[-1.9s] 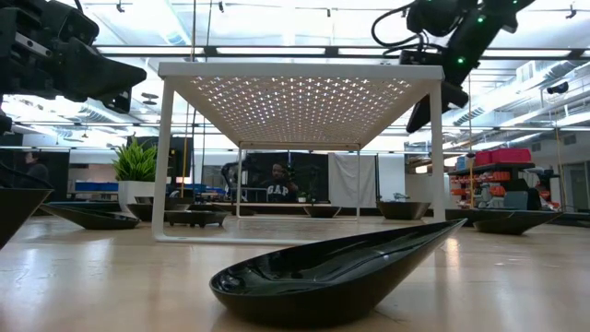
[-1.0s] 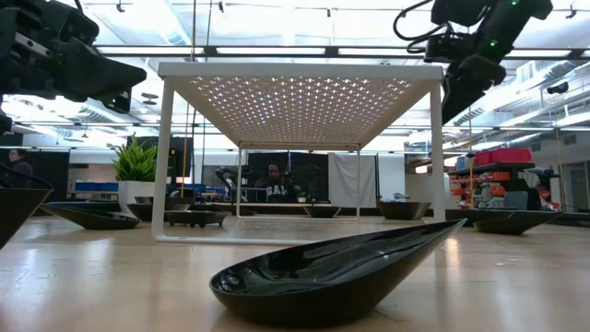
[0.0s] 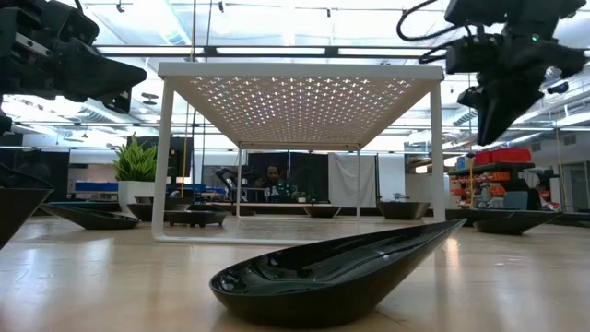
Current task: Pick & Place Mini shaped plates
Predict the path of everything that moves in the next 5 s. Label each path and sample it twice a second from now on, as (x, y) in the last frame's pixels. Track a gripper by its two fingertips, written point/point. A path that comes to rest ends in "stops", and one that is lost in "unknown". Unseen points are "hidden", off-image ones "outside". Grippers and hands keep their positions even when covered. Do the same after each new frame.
black square mini dish: (404, 210) (404, 210) (404, 210) (404, 210) (404, 210) (404, 210) (404, 210) (404, 210) (401, 210) (398, 206) (397, 184)
robot's right gripper: (485, 144)/(481, 145) (446, 132)/(448, 134) (430, 156)/(445, 158) (420, 186)/(431, 184) (417, 197)/(425, 196) (413, 206)/(421, 205) (410, 205)/(416, 205) (411, 205)/(413, 205) (412, 205)/(412, 205) (410, 195)/(410, 195) (410, 186)/(410, 186)

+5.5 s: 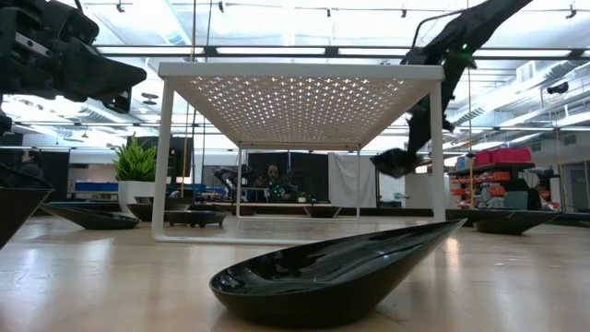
black square mini dish: (395, 163) hidden (340, 59) (305, 47) hidden hidden hidden hidden hidden hidden hidden
robot's right gripper: (409, 152)/(409, 152) (384, 94)/(384, 94) (357, 58)/(357, 58) (324, 56)/(324, 56) (292, 61)/(292, 61) (292, 81)/(292, 81) (290, 102)/(290, 102) (296, 116)/(296, 116) (294, 115)/(294, 115) (292, 112)/(297, 117) (296, 97)/(303, 103)

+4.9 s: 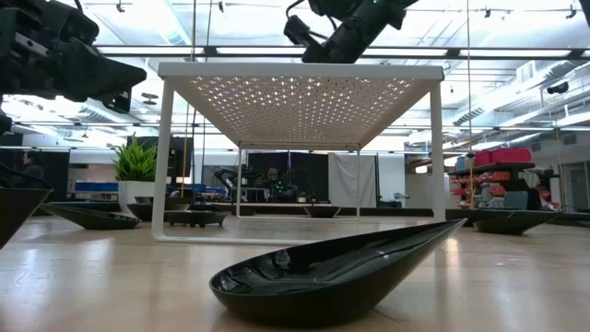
robot's right gripper: (293, 100)/(300, 106) (313, 85)/(320, 91) (366, 88)/(370, 93) (441, 123)/(444, 127) (498, 135)/(502, 139) (508, 126)/(513, 131) (527, 153)/(534, 158) (486, 158)/(495, 162) (489, 171)/(496, 172) (476, 171)/(489, 174) (471, 185)/(487, 188)

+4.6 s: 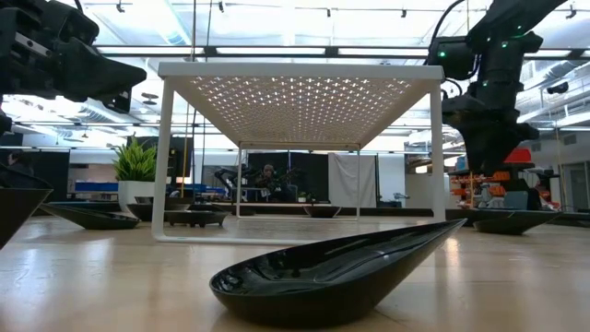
black teardrop mini plate: (466, 218) (466, 218) (466, 218) (466, 218) (466, 218) (464, 217) (459, 199) (445, 142) (405, 71) (344, 21) (283, 18)
robot's right gripper: (473, 172)/(487, 176) (470, 188)/(485, 191) (470, 204)/(485, 206) (477, 215)/(489, 216) (478, 216)/(483, 216) (479, 215)/(479, 215) (467, 191)/(467, 191) (460, 145)/(460, 145) (420, 70)/(420, 70) (360, 36)/(360, 36) (290, 26)/(290, 26)

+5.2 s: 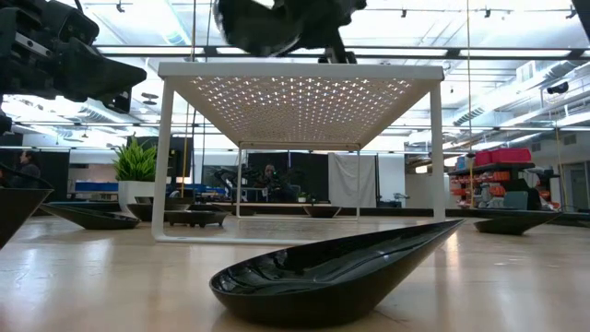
black teardrop mini plate: (259, 25) (262, 46) (266, 64) (268, 72) stops
robot's right gripper: (280, 52)/(280, 52) (288, 73)/(288, 73) (289, 82)/(289, 82) (292, 93)/(292, 93) (292, 94)/(292, 94) (291, 93)/(294, 96) (289, 91)/(295, 98) (288, 86)/(297, 98) (292, 65)/(301, 79) (311, 43)/(319, 60) (384, 80)/(390, 94)

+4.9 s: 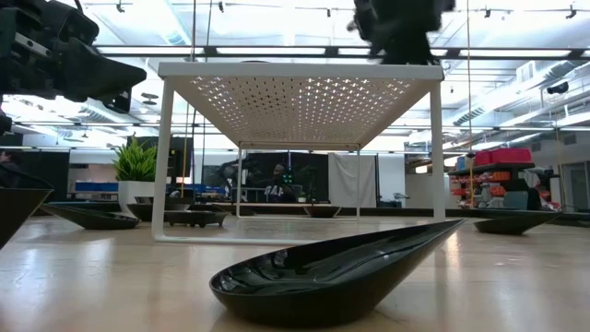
robot's right gripper: (369, 63)/(376, 79) (423, 119)/(426, 132) (455, 151)/(456, 162) (435, 121)/(433, 128) (474, 148)/(474, 155) (479, 148)/(477, 156) (466, 133)/(465, 144) (491, 123)/(487, 136) (524, 101)/(511, 118) (525, 80)/(514, 97) (488, 91)/(482, 103)

